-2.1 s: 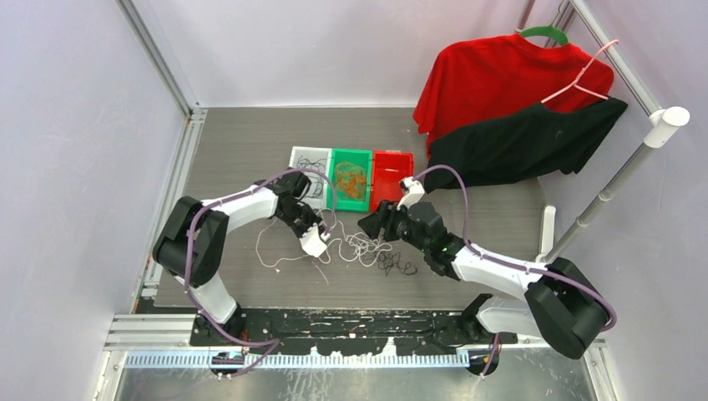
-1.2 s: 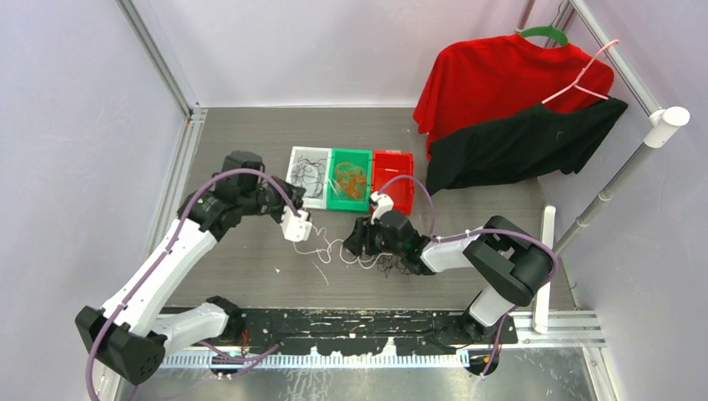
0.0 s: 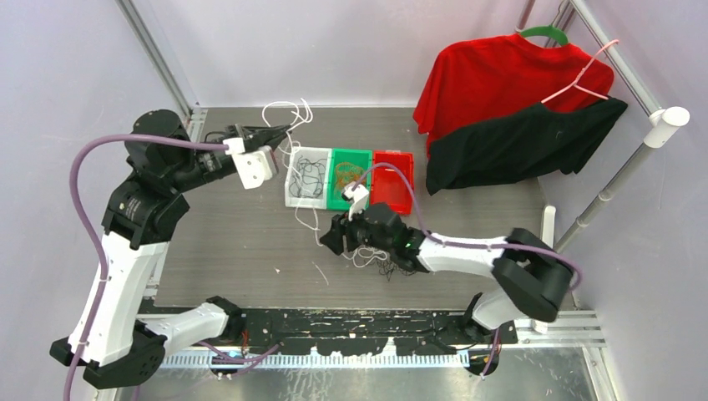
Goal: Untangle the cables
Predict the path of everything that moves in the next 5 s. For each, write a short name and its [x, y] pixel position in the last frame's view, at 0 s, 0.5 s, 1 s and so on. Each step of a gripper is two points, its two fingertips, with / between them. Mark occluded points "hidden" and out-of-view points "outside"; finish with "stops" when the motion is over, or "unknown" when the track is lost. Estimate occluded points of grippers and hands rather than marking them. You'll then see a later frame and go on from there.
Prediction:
long white cable: [297, 153] [283, 140] [306, 206] [306, 237] [325, 238] [358, 223] [381, 182] [414, 142] [422, 122] [418, 110] [419, 102]
white cable: [360, 251] [343, 250] [356, 248] [354, 249] [354, 249] [350, 246] [353, 241] stops
white cable: [368, 255] [366, 254] [368, 247] [368, 247] [368, 247] [369, 245] [370, 237] stops
robot's left gripper: [292, 128]/[292, 129] [284, 109]/[285, 111] [305, 165]/[305, 166] [313, 186]/[313, 187] [325, 196]/[326, 197] [306, 169]/[324, 195] [296, 172]/[315, 202] [294, 185]/[309, 214] [290, 189]/[304, 219] stops
robot's right gripper: [322, 238]/[335, 228] [336, 240]/[349, 233] [349, 190]/[374, 164] [307, 213]/[328, 183] [309, 203]/[311, 199] [363, 170]/[363, 169] [415, 111]/[415, 111] [444, 49]/[444, 49] [440, 43]/[440, 43] [430, 38]/[430, 38] [445, 7]/[445, 7]

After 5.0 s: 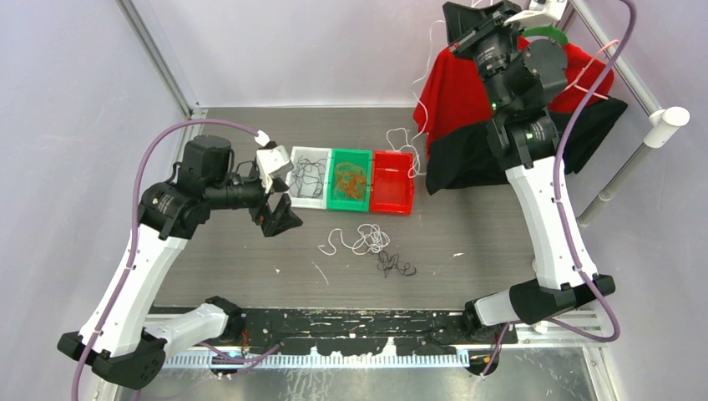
long white cable: [419, 102] [414, 117] [411, 120] [404, 141] [396, 170] [391, 182] [390, 190] stops
robot's right gripper: [447, 4]/[448, 4] [439, 15]/[440, 15] [426, 51]/[427, 51] [420, 78]/[420, 78] [405, 126]/[405, 126] [393, 155]/[393, 155] [388, 176]/[389, 176] [384, 178]/[399, 178] [380, 170]/[396, 170] [386, 224]/[404, 223] [383, 223]/[393, 222]

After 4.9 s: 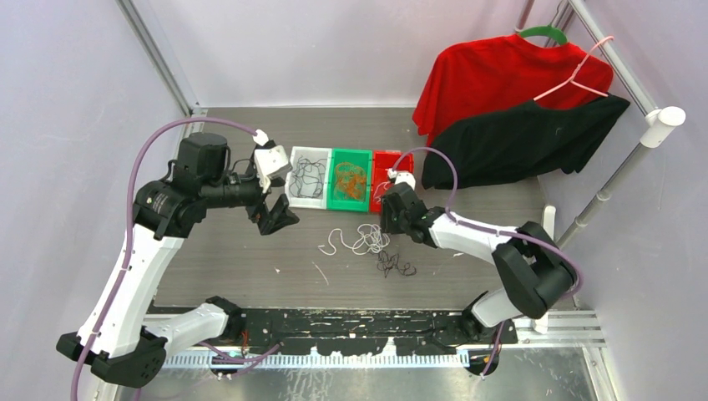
white cable: [353, 240] [353, 240] [353, 240] [353, 240] [353, 240] [353, 240] [353, 240] [353, 240] [344, 234] [326, 220] [314, 226]
white cable: [372, 238] [372, 238] [372, 238] [372, 238] [372, 238] [372, 238] [372, 238] [370, 240] [358, 238] [333, 232] [317, 242]
thin black cable: [395, 265] [395, 265] [395, 265] [395, 265] [395, 265] [395, 265] [395, 265] [395, 265] [379, 259] [346, 248] [321, 265]
robot's left gripper: [286, 184]/[299, 218] [285, 185]/[299, 218] [285, 185]/[299, 218] [284, 185]/[298, 219] [283, 182]/[297, 216] [279, 186]/[294, 218] [281, 210]/[295, 235] [278, 216]/[291, 242] [284, 210]/[297, 236] [296, 209]/[306, 229] [302, 223]/[307, 243]
robot's right gripper: [383, 223]/[394, 222] [392, 214]/[392, 214] [394, 186]/[394, 186] [390, 181]/[394, 181] [382, 159]/[398, 155] [374, 172]/[393, 166] [361, 236]/[378, 230] [356, 233]/[359, 232] [339, 203]/[340, 203] [320, 190]/[320, 190] [313, 198]/[313, 198]

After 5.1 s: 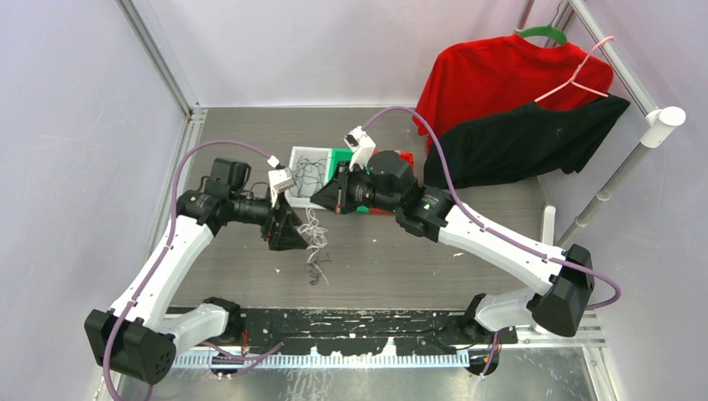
white cable: [312, 227] [316, 235] [305, 228] [297, 226] [303, 223] [306, 208] [285, 187] [271, 174] [271, 168] [266, 155] [199, 122]
white cable: [315, 244] [322, 249] [307, 247] [301, 249] [317, 259] [320, 264] stops
thin black cable: [317, 268] [309, 274] [303, 271] [296, 274] [300, 262] [305, 257] [302, 262] [305, 256] [307, 248] [308, 257] [310, 264]
robot's left gripper: [302, 224]/[308, 244] [304, 216]/[311, 230] [305, 210]/[305, 211] [299, 210]/[299, 211] [299, 207]/[299, 208] [290, 179]/[290, 180] [264, 116]/[265, 117] [246, 93]/[247, 95] [251, 96]/[252, 97] [235, 75]/[236, 76] outside
robot's right gripper: [313, 198]/[313, 198] [305, 201]/[305, 201] [310, 209]/[322, 207] [297, 228]/[309, 214] [291, 221]/[303, 208] [313, 243]/[328, 231] [317, 251]/[332, 240] [322, 248]/[339, 233] [289, 234]/[306, 213] [305, 252]/[314, 242] [311, 266]/[325, 253]

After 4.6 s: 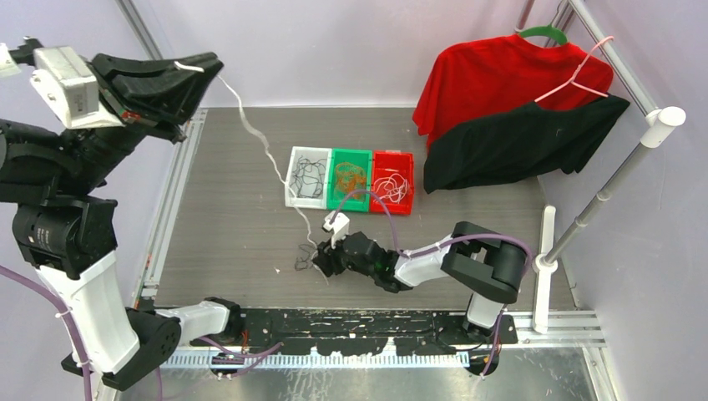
white cable: [265, 153] [181, 114] [200, 135] [264, 157] [280, 164] [277, 176] [313, 172] [352, 166] [372, 167] [391, 168] [396, 157]
thin black cable: [309, 259] [311, 265] [321, 270] stops
robot's left gripper: [218, 54]/[219, 56] outside outside [247, 78]/[248, 79] [258, 91]/[259, 93] [254, 101]/[254, 103] [302, 153]/[302, 154] [338, 163]/[339, 166] [363, 156]/[373, 179] [336, 176]/[344, 201] [267, 170]/[286, 192]
robot's right gripper: [313, 259]/[323, 250] [312, 268]/[326, 256] [306, 259]/[325, 240] [289, 229]/[311, 199] [284, 209]/[297, 193] [287, 201]/[287, 201] [318, 161]/[318, 161] [352, 160]/[352, 160] [409, 147]/[409, 147] [409, 150]/[409, 150] [396, 131]/[397, 131]

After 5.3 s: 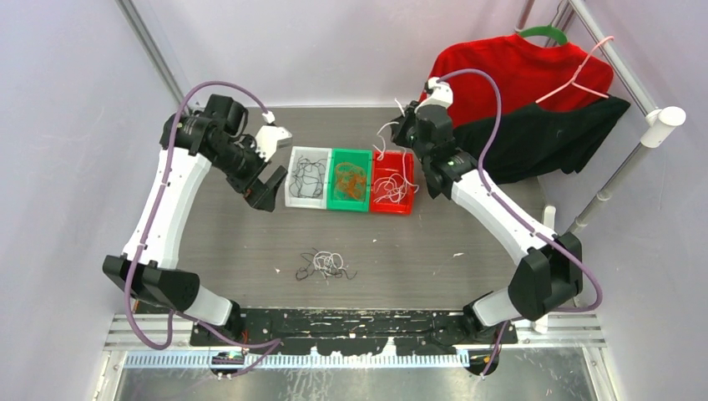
white cable: [395, 144] [389, 125] [386, 174] [387, 180] [388, 182] stops
robot's left gripper: [253, 185]/[274, 208] [239, 189]/[263, 212] [233, 191]/[258, 214] [230, 191]/[256, 215] [230, 188]/[255, 213] [230, 189]/[255, 213] [229, 188]/[254, 213] [226, 188]/[252, 211] [213, 186]/[243, 204] [209, 186]/[240, 199] [223, 204]/[249, 217]
robot's right gripper: [393, 123]/[393, 123] [387, 106]/[387, 106] [389, 162]/[390, 162] [389, 171]/[398, 171] [391, 173]/[406, 172] [385, 158]/[390, 158] [388, 182]/[388, 182] [384, 162]/[384, 162] [377, 166]/[396, 166] [366, 180]/[395, 178] [328, 260]/[348, 249]

